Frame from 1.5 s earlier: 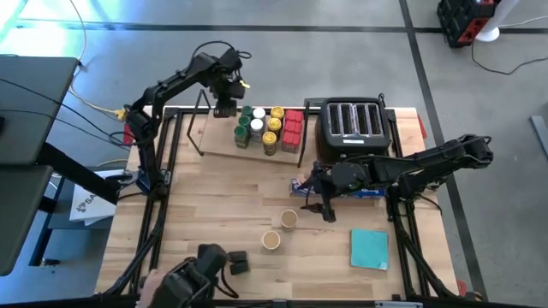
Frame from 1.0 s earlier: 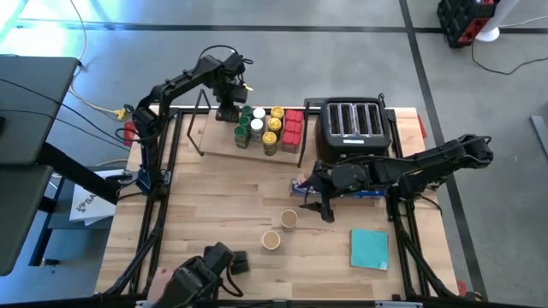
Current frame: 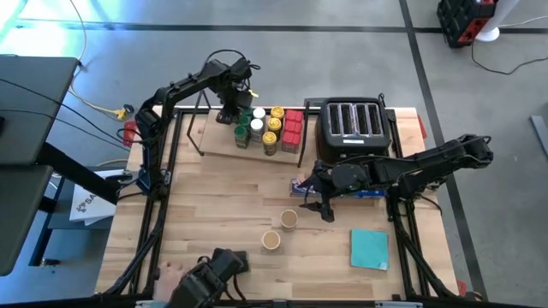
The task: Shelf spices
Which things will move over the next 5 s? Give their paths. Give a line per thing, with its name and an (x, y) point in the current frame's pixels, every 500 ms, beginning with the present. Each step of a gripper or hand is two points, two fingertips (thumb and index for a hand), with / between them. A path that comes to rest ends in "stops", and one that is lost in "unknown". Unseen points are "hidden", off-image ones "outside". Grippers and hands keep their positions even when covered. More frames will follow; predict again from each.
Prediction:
human hand: (185, 270)/(166, 264) (187, 270)/(162, 269) (188, 270)/(158, 274) (190, 269)/(154, 279) outside outside outside outside outside outside outside
robot's left gripper: (235, 108)/(233, 116) (236, 108)/(233, 116) (235, 108)/(232, 117) (231, 99)/(230, 109) (239, 140)/(240, 152) (251, 218)/(250, 229) (223, 234)/(222, 246) (235, 255)/(235, 267) (243, 242)/(245, 257) (250, 236)/(249, 252) (254, 237)/(252, 251)

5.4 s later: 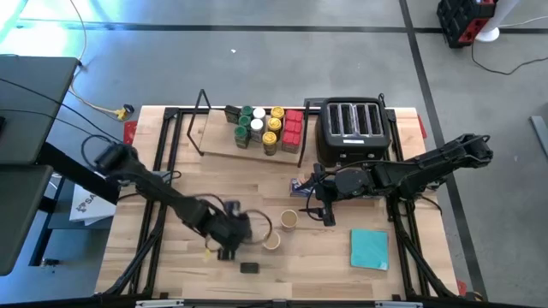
robot's left gripper: (245, 231)/(244, 238) (226, 157)/(226, 164) (225, 123)/(225, 131) (229, 119)/(229, 126) (229, 120)/(228, 130) (225, 112)/(224, 124) (216, 119)/(217, 130) (223, 127)/(223, 129) (225, 124)/(226, 125) (227, 121)/(227, 122) (223, 155)/(223, 155)

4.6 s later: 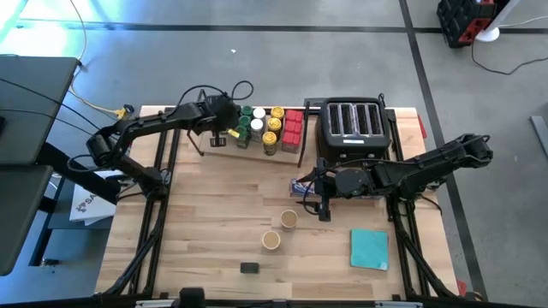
black spice tin: (249, 268) (249, 268) (249, 268) (249, 268) (249, 268) (250, 268) (252, 266) (253, 264) (249, 250) (228, 193) (222, 148)
robot's left gripper: (224, 120)/(224, 121) (227, 171)/(227, 171) (243, 243)/(243, 243) (238, 255)/(238, 265) (236, 261)/(235, 275) (242, 256)/(241, 272) (252, 259)/(249, 276) (256, 259)/(254, 275) (255, 254)/(254, 262) (232, 190)/(234, 198) (223, 144)/(223, 151)
robot's right gripper: (296, 202)/(296, 182) (296, 202)/(296, 182) (296, 202)/(296, 182) (296, 205)/(296, 186) (303, 221)/(304, 202) (307, 225)/(309, 205) stops

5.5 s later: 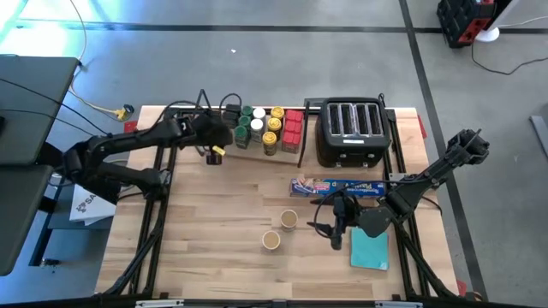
tan round spice jar: (271, 241) (271, 241) (271, 241) (271, 241) (271, 241) (271, 241) (271, 241) (271, 241) (271, 241) (270, 241) (262, 232)
robot's left gripper: (228, 134)/(229, 142) (228, 128)/(228, 137) (228, 127)/(228, 136) (218, 123)/(221, 129) (223, 125)/(223, 125) (225, 122)/(225, 122) (233, 162)/(233, 162) (240, 205)/(240, 205) stops
robot's right gripper: (307, 223)/(310, 203) (307, 219)/(310, 200) (306, 219)/(310, 200) (306, 218)/(311, 199) (306, 218)/(311, 199) (306, 218)/(311, 199) (298, 245)/(296, 224) (273, 246)/(270, 227) (265, 235)/(267, 216) (270, 244)/(270, 243) (260, 233)/(260, 233)

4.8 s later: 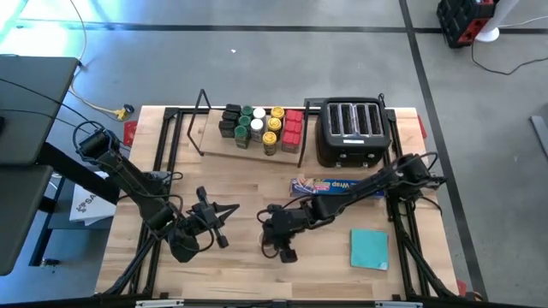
tan round spice jar: (269, 240) (251, 220) (239, 204) (235, 197) stops
robot's left gripper: (240, 206)/(240, 206) (234, 197)/(234, 197) (225, 187)/(225, 187) (227, 187)/(227, 187) (238, 189)/(239, 204) (242, 186)/(242, 202) (243, 186)/(242, 201) (236, 183)/(234, 199) (238, 180)/(236, 197) (238, 182)/(239, 199) (239, 184)/(240, 201)
robot's right gripper: (266, 243)/(266, 243) (251, 215)/(251, 215) (229, 193)/(229, 193) (260, 204)/(260, 204) (306, 208)/(306, 208) stops

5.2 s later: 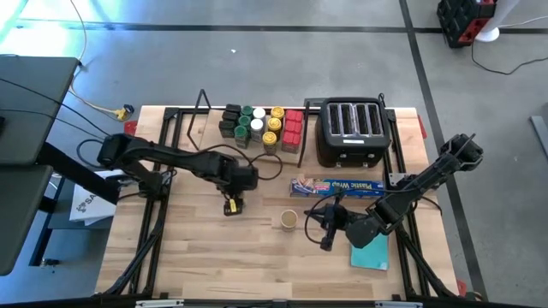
tan round spice jar: (237, 198) (237, 198) (234, 191) (219, 160) (211, 139) hidden hidden hidden hidden hidden hidden
robot's left gripper: (239, 186)/(240, 202) (235, 188)/(236, 204) (235, 187)/(236, 201) (211, 153)/(217, 166) (203, 135)/(209, 147) (204, 128)/(210, 141) (202, 122)/(208, 135) (203, 117)/(209, 133) (204, 109)/(208, 126) (210, 104)/(213, 121) (211, 100)/(215, 118)

